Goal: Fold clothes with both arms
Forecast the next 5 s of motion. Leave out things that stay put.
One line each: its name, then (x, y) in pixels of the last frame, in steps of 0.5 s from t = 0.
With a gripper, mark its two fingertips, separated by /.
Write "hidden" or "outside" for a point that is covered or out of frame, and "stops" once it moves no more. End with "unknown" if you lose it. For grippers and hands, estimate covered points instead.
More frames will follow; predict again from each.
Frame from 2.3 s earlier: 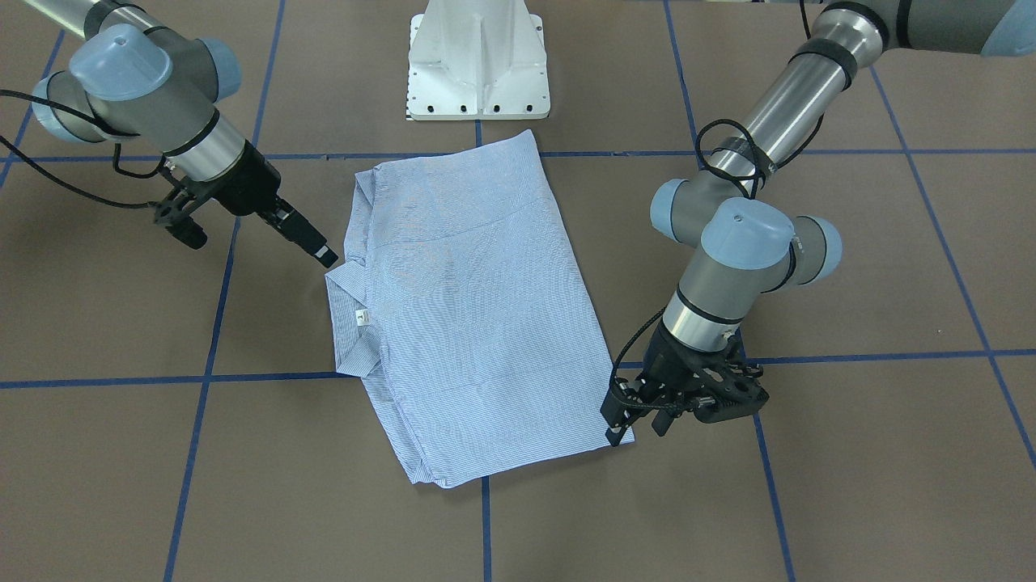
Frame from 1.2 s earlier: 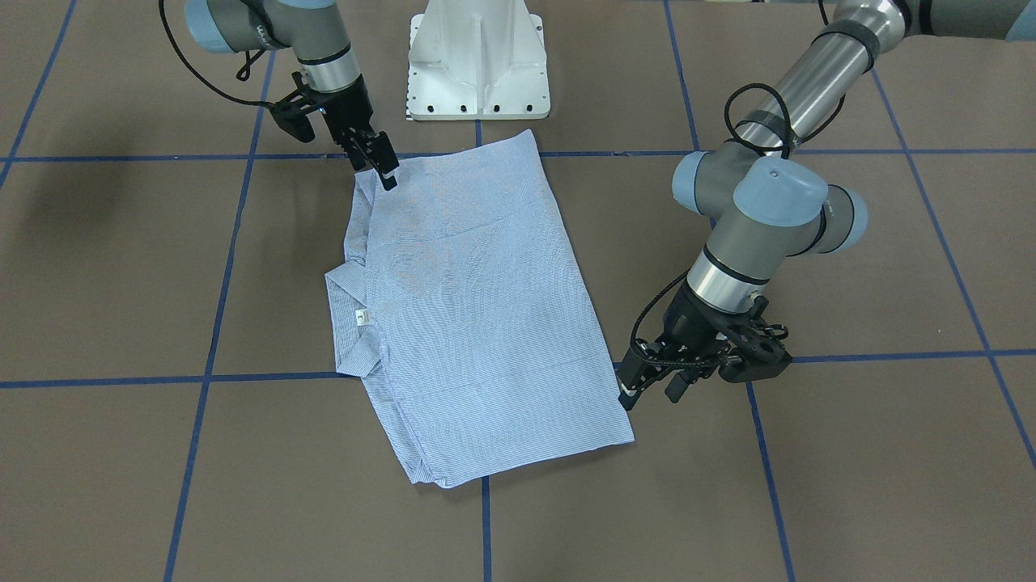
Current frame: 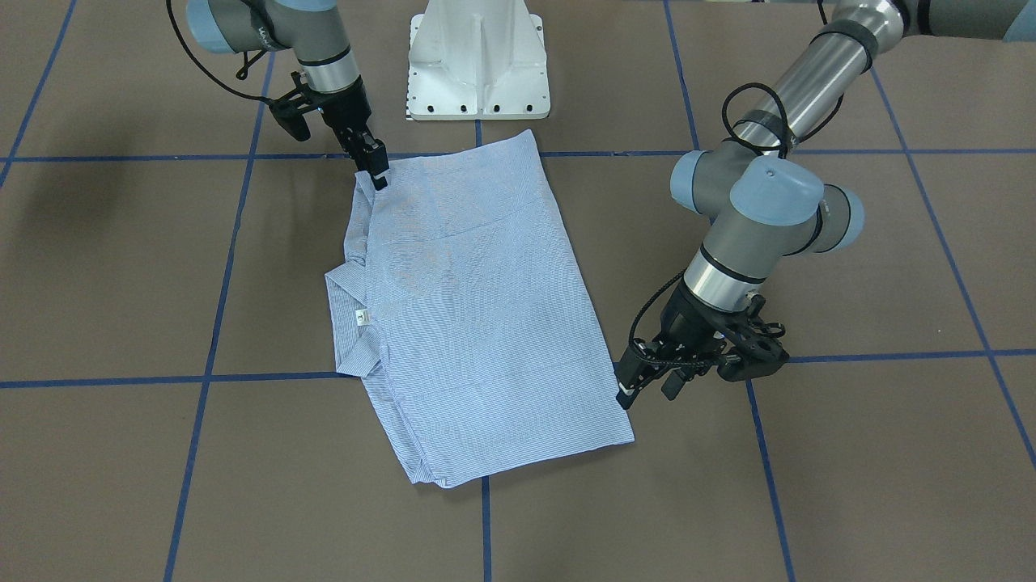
light blue striped shirt: (471, 314) (473, 310) (474, 307) (473, 303) (471, 299) (471, 297) (471, 297) (471, 297) (472, 292) (472, 302) (470, 325)
robot's left gripper: (665, 398)/(623, 405) (667, 392)/(626, 400) (644, 303)/(608, 306) (599, 183)/(570, 185) (570, 148)/(544, 152) (564, 142)/(540, 145) (560, 138)/(538, 141) (553, 138)/(541, 140) (542, 129)/(542, 129) (538, 126)/(538, 126) (557, 198)/(557, 198)
robot's right gripper: (382, 190)/(369, 179) (380, 182)/(379, 181) (392, 162)/(391, 162) (395, 157)/(395, 156) (397, 155)/(396, 154) (397, 154)/(396, 154) (398, 154)/(397, 153) (398, 154)/(397, 153) (401, 147)/(400, 146) (394, 152)/(393, 151) (373, 216)/(373, 215)

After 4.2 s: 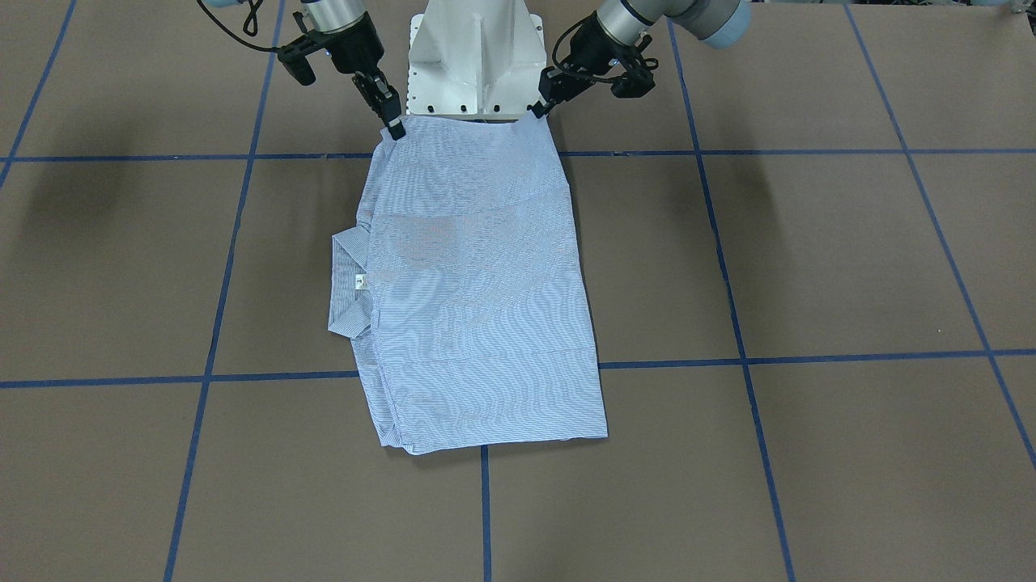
light blue striped shirt: (473, 289) (471, 312) (469, 334) (476, 348) (479, 362) (480, 372) (478, 375) stops
robot's left gripper: (535, 118)/(534, 118) (546, 145)/(545, 145) (566, 242)/(565, 242) (577, 317)/(577, 317) (585, 374)/(584, 375) (600, 408)/(594, 410) (636, 411)/(598, 425) (696, 402)/(644, 400) (885, 398)/(821, 378) outside/(1025, 324) outside
robot's right gripper: (400, 140)/(399, 140) (390, 174)/(390, 173) (363, 249)/(362, 248) (381, 352)/(380, 351) (390, 427)/(390, 425) (404, 455)/(400, 450) (404, 499)/(379, 459) (286, 507)/(236, 469) (15, 492)/outside outside outside

